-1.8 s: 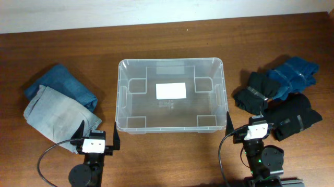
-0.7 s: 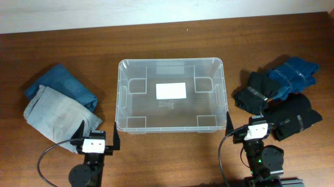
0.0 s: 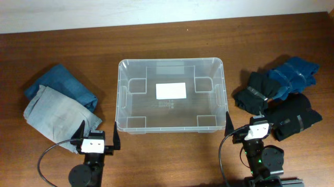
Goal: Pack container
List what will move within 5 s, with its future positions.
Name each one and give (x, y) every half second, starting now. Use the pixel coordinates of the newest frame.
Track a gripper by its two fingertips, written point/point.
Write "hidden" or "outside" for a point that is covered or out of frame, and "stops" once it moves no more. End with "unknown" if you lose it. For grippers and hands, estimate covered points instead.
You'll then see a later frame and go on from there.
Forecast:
large black taped garment: (292, 116) (292, 116) (292, 116) (291, 115) (290, 110) (229, 82) (162, 87) (146, 103) stops
blue taped garment: (292, 77) (292, 77) (292, 77) (292, 77) (292, 77) (292, 77) (292, 77) (291, 77) (291, 77) (289, 75) (257, 56)
left gripper: (84, 121)/(115, 122) (74, 106)/(108, 106) (76, 87)/(109, 88) (76, 86)/(109, 86) (76, 86)/(109, 86) (67, 91)/(97, 89) (61, 95)/(90, 91) stops
right gripper: (227, 112)/(261, 108) (233, 107)/(266, 101) (284, 88)/(292, 101) (302, 113)/(307, 122) (300, 108)/(303, 114) (235, 80)/(237, 87) (167, 80)/(169, 87) (224, 75)/(229, 85) (297, 69)/(301, 80) (292, 79)/(294, 85) (260, 64)/(261, 69)

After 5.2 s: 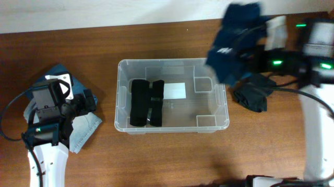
blue taped garment: (236, 44) (194, 92) (195, 95) (197, 95) (197, 95) stops
small black taped garment: (254, 91) (254, 91) (254, 91) (254, 91) (255, 91) (257, 88) (253, 77) (193, 95) (172, 102) stops
left gripper: (61, 95)/(91, 91) (61, 95)/(91, 91) (61, 95)/(91, 91) (61, 95)/(91, 91) (61, 95)/(91, 91) (61, 95)/(91, 91) (61, 95)/(91, 91) (61, 95)/(91, 91) (61, 95)/(91, 91) (56, 99)/(84, 98) (40, 116)/(57, 126)
right gripper: (241, 54)/(242, 60) (195, 90)/(197, 96) (223, 83)/(227, 94) (260, 75)/(263, 91) (258, 79)/(260, 90) (260, 79)/(262, 86) (258, 71)/(259, 77) (200, 92)/(204, 96) (169, 82)/(176, 94) (165, 91)/(174, 101) (183, 65)/(189, 81)

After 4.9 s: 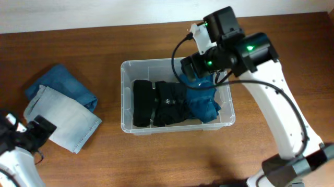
folded light blue jeans: (62, 118) (63, 118) (66, 114) (70, 79) (189, 77) (194, 91) (194, 94) stops
left gripper: (38, 116)/(55, 128) (49, 114)/(64, 121) (61, 121)/(66, 123) (70, 89)/(76, 90) (183, 83)/(189, 87) (182, 74)/(195, 95) (163, 58)/(173, 76) (135, 55)/(146, 65) (107, 52)/(120, 56) (65, 79)/(78, 87) (54, 94)/(61, 100)
right gripper: (184, 65)/(190, 81) (181, 66)/(187, 82) (181, 66)/(187, 82) (210, 52)/(213, 72) (277, 44)/(271, 65) stops

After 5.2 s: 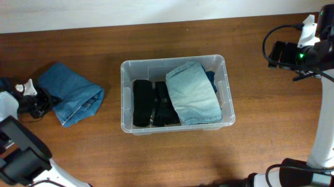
clear plastic bin: (177, 94) (179, 95) (181, 96) (182, 97) (184, 99) stops
blue taped garment: (199, 94) (201, 95) (203, 95) (205, 96) (207, 97) stops
folded light blue jeans: (194, 94) (196, 95) (199, 96) (201, 96) (204, 98) stops
folded dark blue jeans: (69, 94) (117, 94) (165, 94) (162, 96) (163, 100) (164, 103) stops
left gripper: (57, 97)/(62, 100) (107, 93)/(111, 97) (157, 90)/(161, 94) (151, 73)/(156, 93) (157, 73)/(160, 87) (152, 67)/(153, 78) (100, 34)/(103, 56) (77, 63)/(90, 78) (62, 119)/(95, 119) (75, 147)/(105, 148) (75, 147)/(105, 148)
right gripper: (276, 44)/(270, 65) (275, 44)/(270, 66) (275, 44)/(269, 66) (275, 44)/(269, 66) (274, 44)/(269, 66) (266, 44)/(261, 66) (228, 41)/(228, 63) (238, 57)/(247, 72) (243, 108)/(276, 106) (239, 128)/(272, 126) (239, 126)/(272, 123)

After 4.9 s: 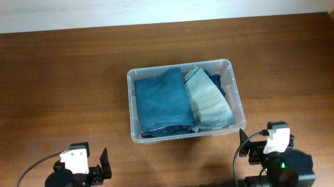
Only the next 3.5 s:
left gripper: (75, 147)/(105, 148) (75, 147)/(105, 148) (75, 147)/(105, 148) (78, 137)/(110, 139) (85, 122)/(116, 124) stops
right gripper: (241, 129)/(273, 126) (232, 116)/(264, 112) (229, 111)/(260, 106) stops

